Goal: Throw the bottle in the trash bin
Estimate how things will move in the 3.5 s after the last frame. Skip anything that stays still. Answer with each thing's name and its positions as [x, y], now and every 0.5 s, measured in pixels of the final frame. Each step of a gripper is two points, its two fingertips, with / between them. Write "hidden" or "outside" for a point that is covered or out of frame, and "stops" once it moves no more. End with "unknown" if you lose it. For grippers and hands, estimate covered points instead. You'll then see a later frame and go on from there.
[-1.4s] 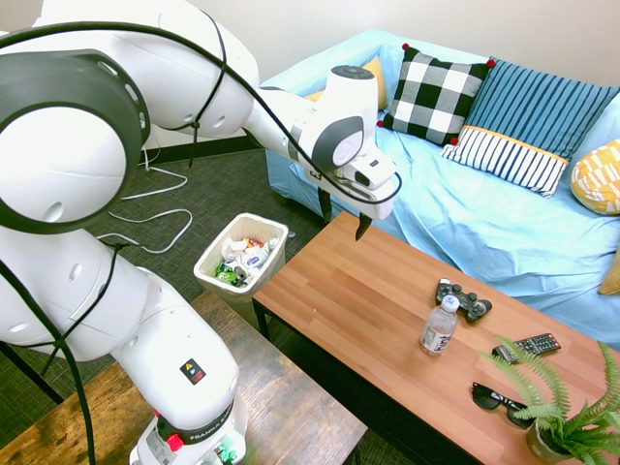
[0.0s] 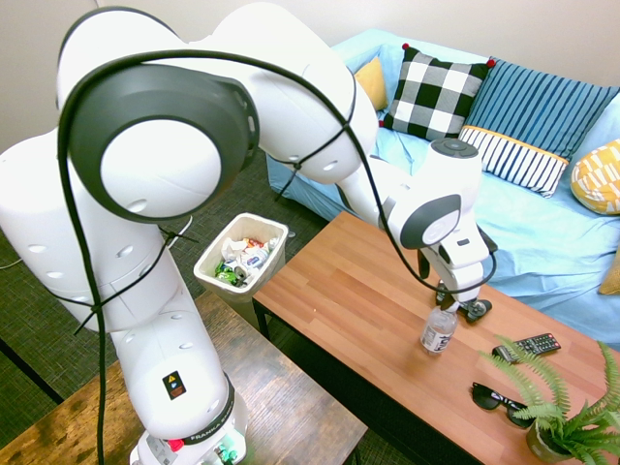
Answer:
clear plastic bottle: [440, 326] [440, 326] [440, 326] [440, 326] [443, 324] [431, 268] [307, 159] [242, 189]
gripper: [445, 305]/[426, 276] [453, 316]/[436, 288] [454, 320]/[438, 293] [453, 321]/[440, 298] [452, 316]/[444, 304] [442, 246]/[434, 236] [309, 133]/[301, 127] [239, 171]/[231, 168]

